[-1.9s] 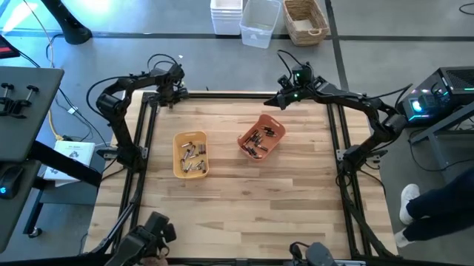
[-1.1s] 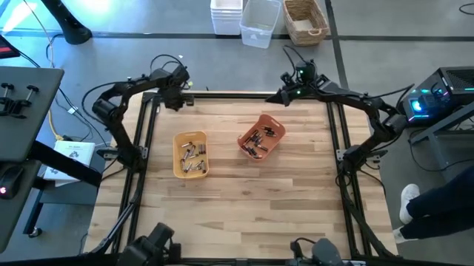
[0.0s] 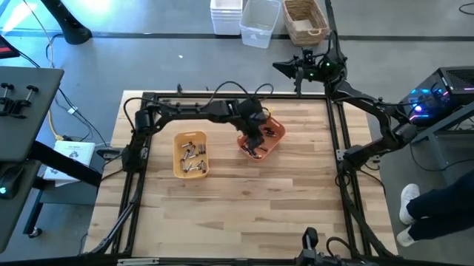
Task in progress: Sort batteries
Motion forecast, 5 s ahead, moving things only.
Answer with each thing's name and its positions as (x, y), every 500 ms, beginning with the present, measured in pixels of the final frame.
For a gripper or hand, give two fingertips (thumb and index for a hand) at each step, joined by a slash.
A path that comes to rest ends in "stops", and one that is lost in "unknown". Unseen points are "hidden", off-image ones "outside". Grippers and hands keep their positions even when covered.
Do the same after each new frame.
hand on the left: outside (172, 251)/(161, 247) (168, 249)/(157, 246) (162, 245)/(150, 244) (164, 248)/(152, 249) (161, 246)/(149, 247) (163, 252)/(151, 251) (160, 251)/(149, 250) (164, 251)/(152, 252) (164, 248)/(153, 251) (164, 245)/(153, 248)
robot's left gripper: (262, 135)/(263, 139) (197, 91)/(206, 97) (166, 93)/(176, 92) (168, 95)/(174, 95) (164, 103)/(164, 103) (161, 98)/(161, 98) (163, 102)/(163, 102) (171, 104)/(171, 104) (165, 101)/(166, 101) (162, 110)/(167, 106) (161, 107)/(165, 103)
robot's right gripper: (273, 65)/(273, 65) (276, 66)/(276, 66) (276, 63)/(276, 63) (275, 66)/(275, 66) (276, 74)/(276, 74) (277, 73)/(277, 73) (277, 73)/(277, 73) (277, 73)/(277, 73) (277, 73)/(277, 73) (277, 77)/(277, 77) (277, 80)/(277, 80)

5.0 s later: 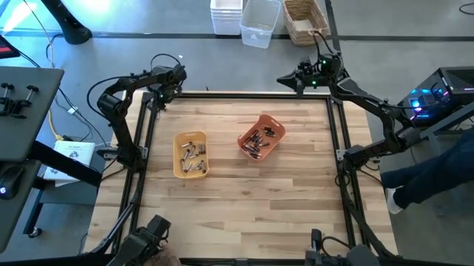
black battery: (163, 109) hidden hidden hidden hidden hidden hidden hidden (245, 145) stops
hand on the left: (164, 245)/(153, 248) (164, 248)/(153, 252) (168, 254)/(158, 257) outside outside outside outside outside outside outside outside
robot's left gripper: (161, 107)/(165, 103) (162, 111)/(165, 107) (165, 110)/(165, 110) (181, 116)/(181, 116) (203, 124)/(203, 124) (204, 126)/(208, 127) (207, 128)/(208, 128) (232, 118)/(233, 119) (250, 130)/(252, 136) (185, 103)/(192, 105) (172, 118)/(172, 118)

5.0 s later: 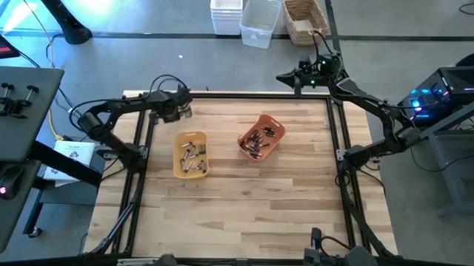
silver battery: hidden hidden hidden hidden hidden (160, 115) (160, 115) (160, 115) (160, 115) (167, 112) (177, 107)
robot's left gripper: (170, 121)/(171, 121) (154, 110)/(154, 110) (161, 116)/(161, 116) (155, 114)/(155, 114) (164, 120)/(164, 120) (173, 103)/(173, 103) (167, 106)/(168, 107) (161, 111)/(166, 118) (160, 113)/(164, 119) (169, 114)/(170, 115) (189, 100)/(190, 101)

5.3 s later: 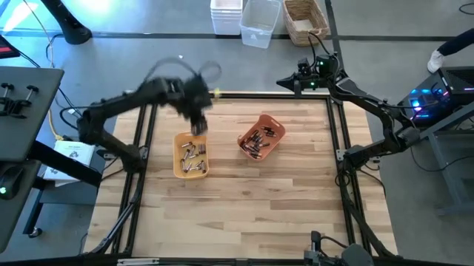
yellow basket: (190, 154) (190, 154) (190, 154) (190, 154) (190, 154) (193, 153) (200, 140) (204, 133) stops
red basket: (261, 137) (261, 137) (261, 137) (261, 137) (261, 137) (261, 137) (261, 137) (261, 137) (254, 132) stops
silver battery: hidden hidden hidden (197, 149) (197, 149) (199, 147) (207, 135) (212, 128) stops
robot's left gripper: (204, 116)/(204, 118) (200, 152)/(201, 154) (192, 139)/(196, 146) (169, 155)/(169, 156) (161, 185)/(161, 185) (180, 178)/(180, 178) (190, 154)/(190, 154) (188, 158)/(188, 158) (188, 158)/(188, 158) (186, 156)/(186, 156) (202, 129)/(202, 129)
robot's right gripper: (276, 83)/(276, 83) (276, 83)/(276, 83) (269, 102)/(269, 102) (266, 154)/(266, 154) (284, 170)/(284, 170) (288, 165)/(288, 165) (282, 151)/(282, 151) (281, 140)/(281, 140) (271, 123)/(271, 123) (271, 115)/(271, 115) (280, 113)/(280, 113)

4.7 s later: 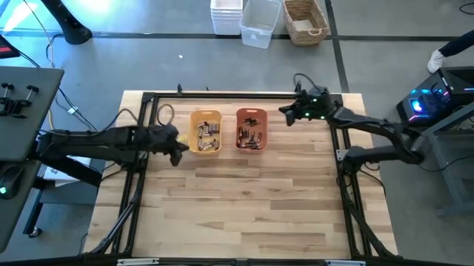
robot's left gripper: (188, 149)/(188, 149) (202, 128)/(202, 128) (195, 136)/(195, 136) (194, 136)/(194, 136) (195, 137)/(195, 137) (191, 135)/(191, 135) (188, 138)/(188, 138) stops
robot's right gripper: (277, 109)/(277, 109) (279, 119)/(279, 119) (290, 109)/(290, 109) (301, 110)/(301, 110) (293, 133)/(293, 133) (288, 144)/(288, 144) (288, 154)/(288, 154) (288, 157)/(288, 157) (300, 158)/(300, 158) (300, 158)/(300, 158) (298, 148)/(298, 148)

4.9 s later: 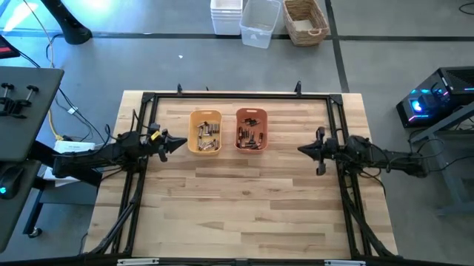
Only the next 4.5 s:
robot's left gripper: (187, 141)/(187, 141) (187, 141)/(187, 141) (187, 141)/(187, 141) (186, 158)/(186, 158) stops

